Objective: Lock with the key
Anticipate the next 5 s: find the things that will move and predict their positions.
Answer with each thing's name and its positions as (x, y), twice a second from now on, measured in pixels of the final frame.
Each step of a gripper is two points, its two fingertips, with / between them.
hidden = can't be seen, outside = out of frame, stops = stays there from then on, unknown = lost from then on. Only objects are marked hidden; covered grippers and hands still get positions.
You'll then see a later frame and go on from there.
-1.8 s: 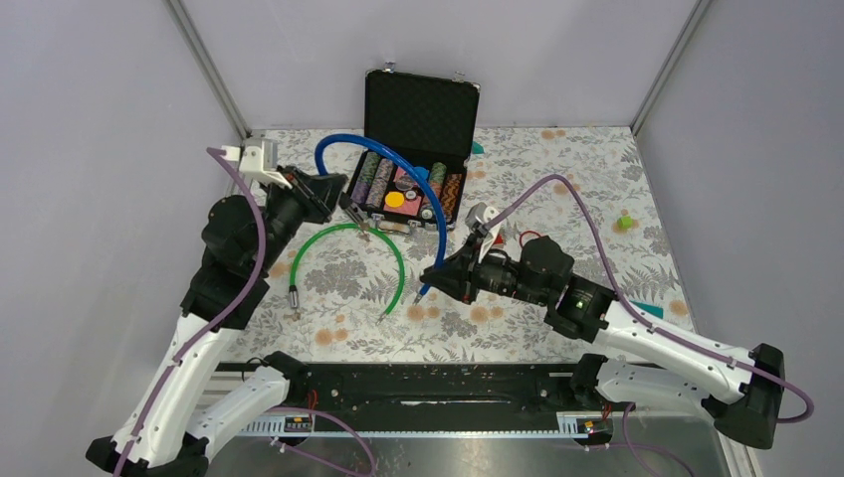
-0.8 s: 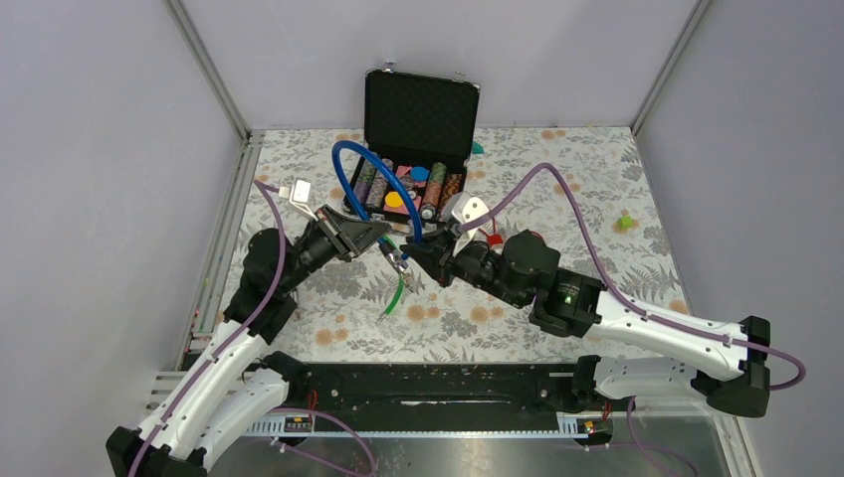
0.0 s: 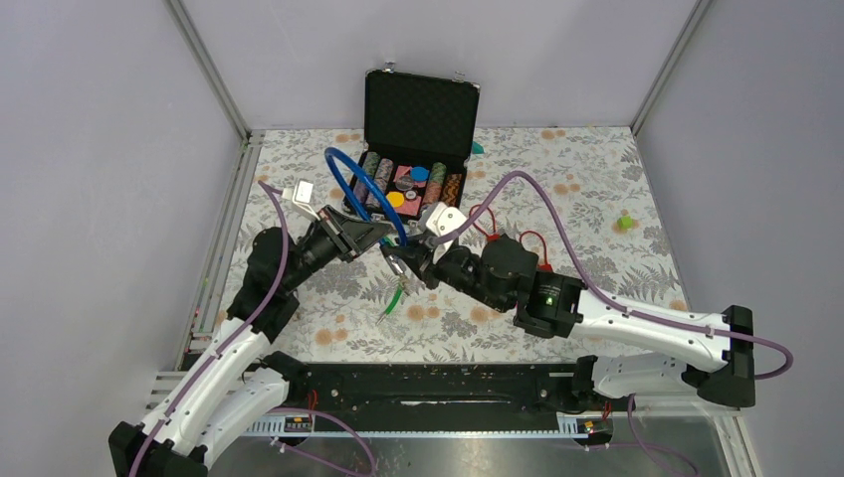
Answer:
blue cable lock: (368, 202) (362, 213) (359, 213) (356, 211) (356, 206) (358, 204) (356, 204) (356, 202) (363, 195) (375, 196) (388, 199)
keys of blue lock: (405, 283) (403, 290) (401, 288) (400, 285) (404, 277) (410, 277) (409, 273) (409, 268) (415, 256) (430, 261) (447, 271)
robot's right gripper: (391, 245)/(393, 242) (387, 258)/(389, 255) (388, 264)/(390, 260) (383, 254)/(385, 251) (386, 272)/(412, 242) (413, 285)/(437, 263) (405, 276)/(411, 271) (407, 266)/(407, 266) (417, 255)/(417, 255) (438, 261)/(438, 261) (450, 274)/(450, 274)

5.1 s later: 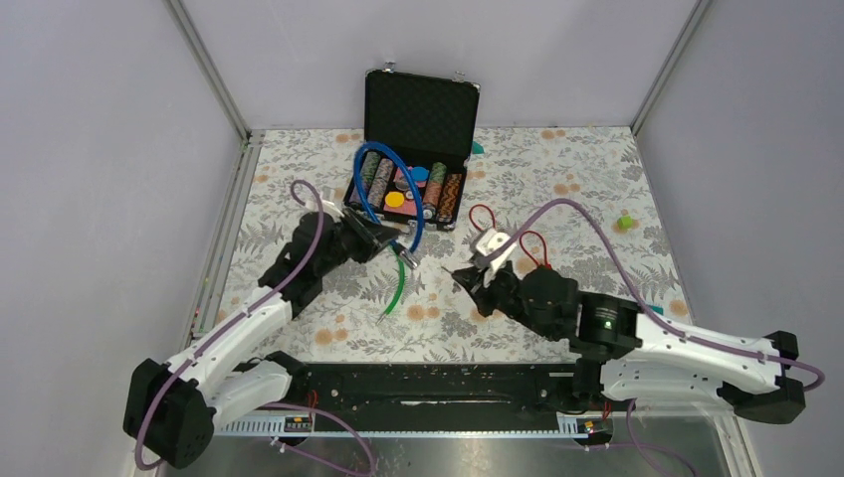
blue cable lock: (390, 199) (466, 271) (491, 282) (493, 284) stops
green cable lock: (347, 266) (347, 266) (347, 266) (347, 266) (347, 266) (347, 266) (347, 266) (348, 269) (369, 273) (401, 277) (403, 285)
keys of blue lock: (450, 273) (506, 269) (508, 282) hidden hidden hidden (488, 311) stops
keys of green lock: (297, 315) hidden hidden hidden hidden hidden hidden hidden hidden (363, 343) (368, 345)
robot's left gripper: (398, 234)/(400, 232) (442, 293)/(445, 292) (462, 304)/(465, 303) (460, 303)/(469, 301) (427, 288)/(453, 282) (360, 264)/(391, 260) (328, 269)/(359, 266) (323, 272)/(355, 269) (331, 280)/(364, 272) (342, 272)/(378, 262) (345, 302)/(370, 294)
robot's right gripper: (454, 273)/(454, 273) (505, 264)/(505, 264) (510, 273)/(510, 273) (500, 289)/(500, 289) (485, 305)/(499, 306) (437, 276)/(461, 276) (387, 282)/(403, 280) (405, 286)/(405, 286) (432, 271)/(432, 271) (460, 262)/(460, 262) (464, 260)/(464, 260)

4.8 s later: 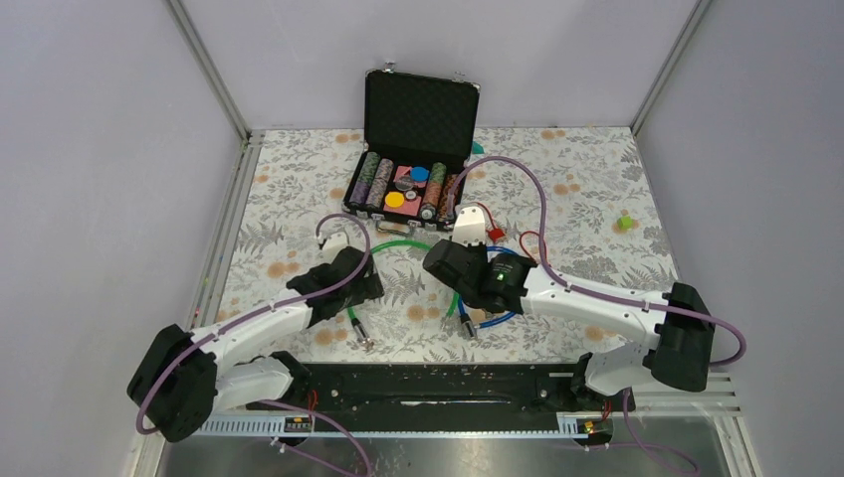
green cable lock: (402, 286) (403, 284) (403, 280) (398, 270) (398, 269) (392, 269) (405, 248) (410, 246) (393, 220) (381, 204) (379, 188)
keys of green lock: (368, 347) (369, 344) (367, 340) (354, 334) (347, 335) (343, 331) (352, 312) (361, 315) (352, 284) (346, 270) (348, 266)
robot's left gripper: (342, 295)/(376, 285) (354, 296)/(361, 294) (349, 287)/(351, 286) (338, 274)/(340, 274) (337, 275)/(339, 275) (335, 270)/(340, 270) (337, 255)/(359, 257) (362, 257)/(365, 258) (345, 229)/(349, 231) (322, 208)/(326, 209) (315, 199)/(318, 200)
robot's right gripper: (464, 261)/(464, 261) (468, 260)/(468, 260) (441, 268)/(455, 265) (384, 274)/(410, 268) (340, 250)/(361, 267) (333, 245)/(335, 247) (352, 220)/(355, 222) (360, 221)/(363, 223) (385, 219)/(406, 229) (456, 248)/(482, 245) (447, 262)/(475, 255)

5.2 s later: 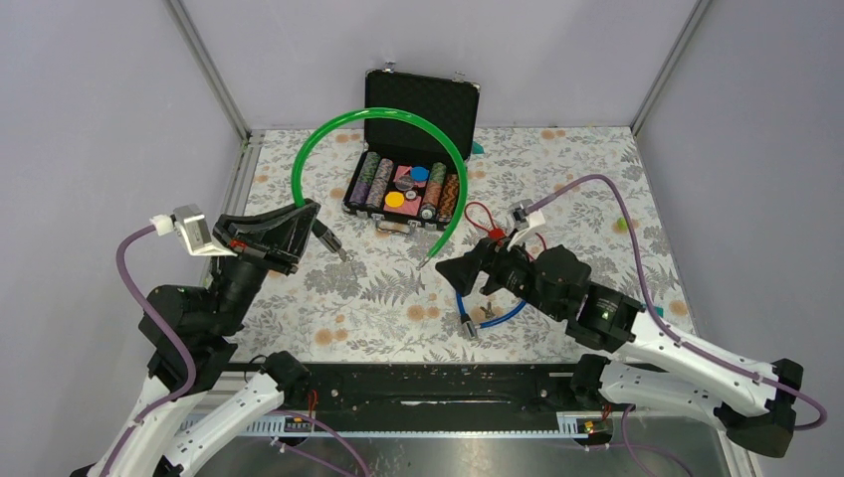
green cable lock: (380, 182) (381, 189) (392, 182) (414, 182) (417, 183) (415, 184) (410, 186) (404, 188) (398, 192) (399, 192) (415, 189)
keys of green lock: (350, 265) (354, 267) (370, 272) (417, 283) (421, 286) (425, 293) (423, 291) (421, 290) (413, 291) stops
robot's left gripper: (315, 198)/(318, 200) (316, 197)/(318, 199) (345, 205)/(346, 207) (395, 219)/(395, 220) (401, 219)/(401, 220) (402, 221)/(402, 221) (402, 219)/(401, 220) (401, 219)/(400, 219) (407, 222)/(406, 221) (400, 227)/(399, 227) (399, 225)/(398, 224)
robot's right gripper: (437, 264)/(463, 254) (418, 254)/(433, 247) (421, 244)/(423, 243) (415, 236)/(417, 234) (418, 232)/(421, 230) (417, 231)/(419, 228) (413, 232)/(415, 230) (409, 238)/(411, 235) (395, 248)/(398, 244) (397, 251)/(403, 245) (407, 259)/(434, 232)

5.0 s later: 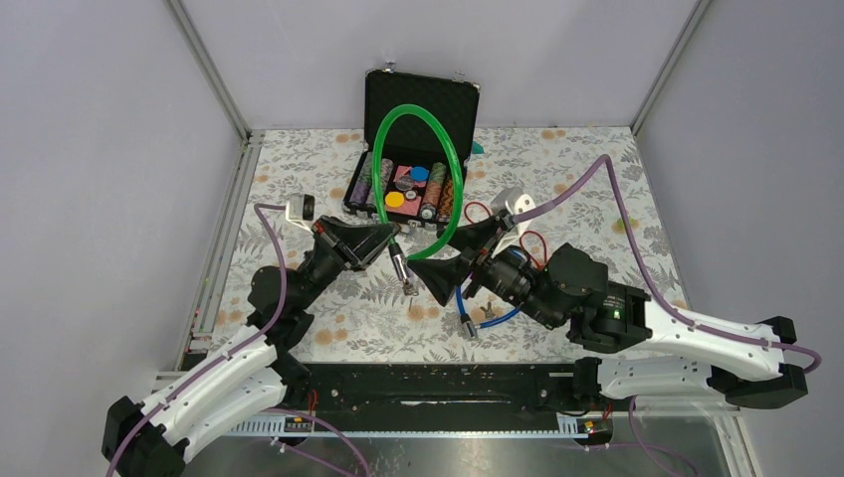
green cable lock: (417, 188) (403, 178) (398, 171) (400, 168) (408, 166) (414, 165) (414, 159) (413, 162) (404, 181) (400, 221) (403, 285)
keys of green lock: (410, 293) (407, 282) (406, 274) (407, 269) (411, 264) (412, 264) (409, 262) (411, 263) (432, 285) (446, 299) hidden
robot's left gripper: (398, 223)/(397, 223) (391, 212)/(389, 212) (389, 206)/(388, 206) (390, 205)/(389, 205) (394, 202)/(393, 201) (392, 205)/(392, 204) (390, 200)/(390, 199) (390, 200)/(389, 199) (373, 204)/(373, 204) (380, 272)/(381, 271) (374, 302)/(376, 301)
robot's right gripper: (408, 260)/(436, 232) (406, 287)/(424, 263) (397, 280)/(407, 269) (401, 270)/(406, 265) (410, 260)/(410, 260) (404, 275)/(428, 251) (397, 269)/(421, 250) (407, 261)/(407, 261) (441, 289)/(441, 288) (441, 292)/(441, 291) (416, 297)/(416, 297)

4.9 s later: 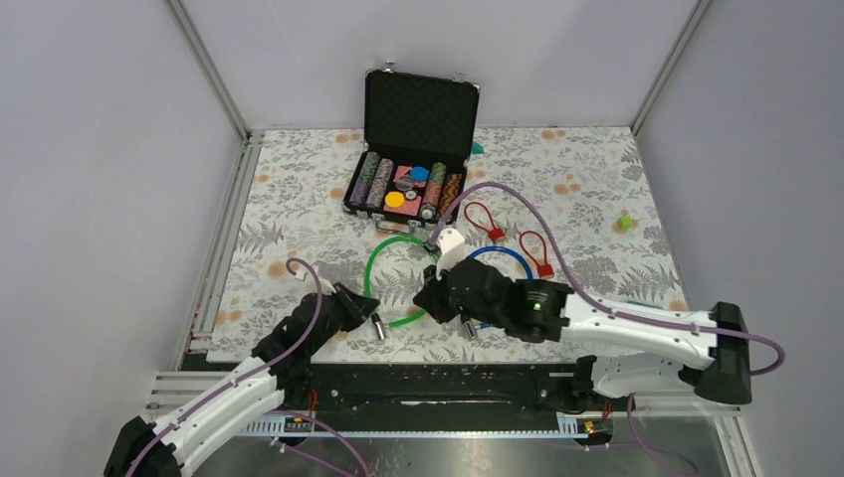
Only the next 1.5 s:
robot's left gripper: (374, 302)/(376, 301) (358, 308)/(380, 292) (330, 295)/(354, 274) (281, 286)/(305, 270)
robot's right gripper: (418, 296)/(419, 296) (400, 305)/(401, 305) (390, 308)/(416, 299) (471, 246)/(510, 242)

